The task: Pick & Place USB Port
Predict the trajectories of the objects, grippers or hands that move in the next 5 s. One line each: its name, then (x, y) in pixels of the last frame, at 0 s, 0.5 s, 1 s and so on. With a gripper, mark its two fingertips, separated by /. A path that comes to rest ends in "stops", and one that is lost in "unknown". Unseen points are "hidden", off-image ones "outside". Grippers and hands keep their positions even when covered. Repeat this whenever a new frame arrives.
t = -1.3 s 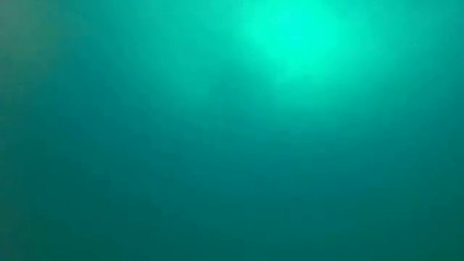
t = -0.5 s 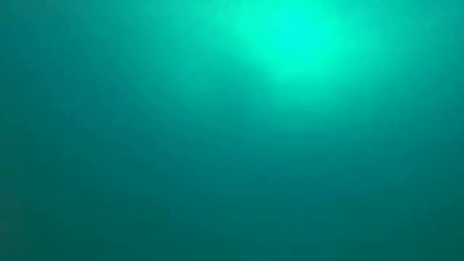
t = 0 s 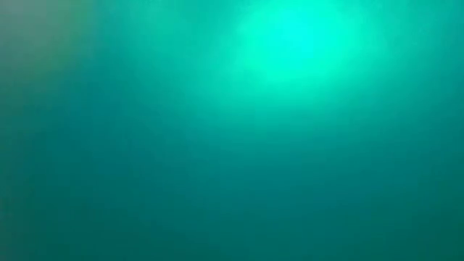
robot's left gripper: (213, 43)/(215, 42) outside outside outside outside (192, 53)/(206, 41) (185, 59)/(196, 44) outside outside outside outside
robot's right gripper: outside outside outside outside outside outside (261, 57)/(265, 68) (219, 100)/(222, 106) (236, 153)/(238, 155) (245, 136)/(246, 137) outside

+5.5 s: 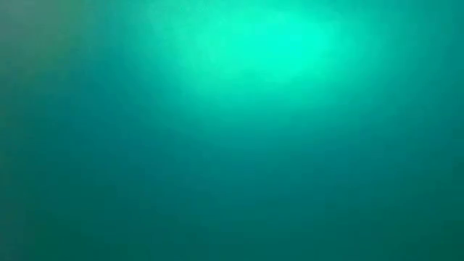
robot's left gripper: outside outside outside (84, 23)/(88, 12) (130, 3)/outside (129, 1)/outside outside outside (133, 0)/outside (133, 0)/outside outside
robot's right gripper: outside outside (423, 17)/(408, 54) outside/(244, 4) (312, 93)/(315, 95) (337, 150)/(341, 152) (372, 186)/(374, 187) (336, 164)/(336, 164) (258, 73)/(258, 73) (292, 99)/(294, 103) (294, 142)/(298, 147)

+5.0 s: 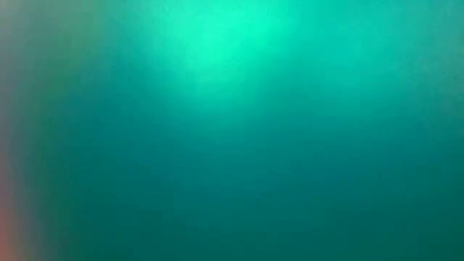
robot's left gripper: outside outside outside (127, 2)/outside outside outside outside outside outside outside outside
robot's right gripper: (294, 142)/(298, 147) (298, 162)/(300, 163) (280, 134)/(281, 134) outside outside outside (209, 4)/(211, 7) (220, 19)/(222, 22) (212, 8)/(214, 11) (209, 3)/(211, 7) outside

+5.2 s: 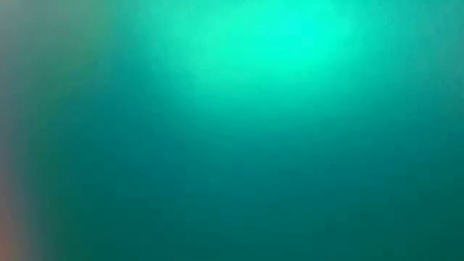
robot's left gripper: outside outside outside outside outside outside outside outside (95, 1)/outside outside outside
robot's right gripper: outside outside outside outside outside outside (308, 21)/(316, 22) (442, 112)/(433, 110) outside outside outside

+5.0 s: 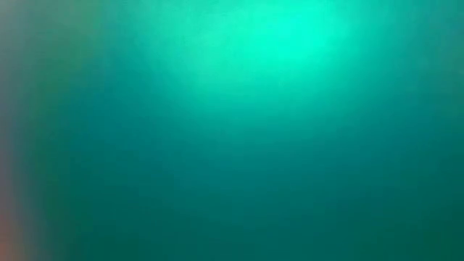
robot's right gripper: outside (374, 127)/(374, 127) (325, 106)/(326, 110) (332, 142)/(332, 148) (332, 148)/(332, 149) outside outside outside/(357, 8) (351, 94)/(343, 106) (362, 108)/(353, 122) (354, 108)/(344, 122)

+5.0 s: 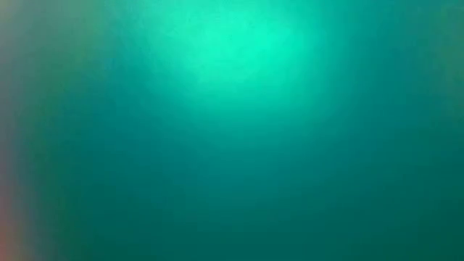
robot's left gripper: outside outside outside outside outside outside (103, 3)/outside (104, 4)/outside (105, 3)/outside outside outside
robot's right gripper: (354, 108)/(344, 122) (360, 147)/(350, 157) (299, 140)/(299, 140) outside outside outside/(378, 7) (321, 92)/(325, 96) (352, 145)/(359, 143) (343, 138)/(351, 137) (355, 147)/(361, 147) (359, 165)/(364, 164)

